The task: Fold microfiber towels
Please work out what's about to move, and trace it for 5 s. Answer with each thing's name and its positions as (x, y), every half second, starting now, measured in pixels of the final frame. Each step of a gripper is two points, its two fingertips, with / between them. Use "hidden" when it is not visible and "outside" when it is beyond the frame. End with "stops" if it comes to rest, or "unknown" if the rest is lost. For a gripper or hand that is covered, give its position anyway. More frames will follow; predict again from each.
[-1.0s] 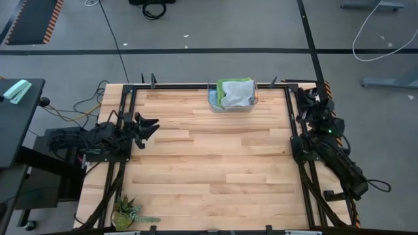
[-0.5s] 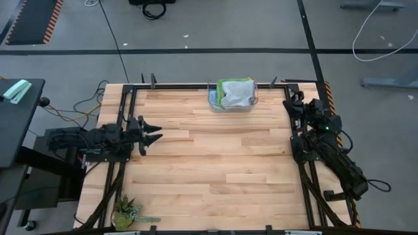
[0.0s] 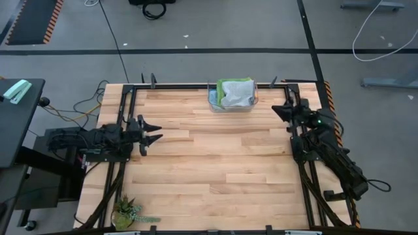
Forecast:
robot's right gripper: (273, 105)/(273, 105) (269, 111)/(269, 111) (267, 132)/(267, 132) (267, 142)/(266, 141) stops

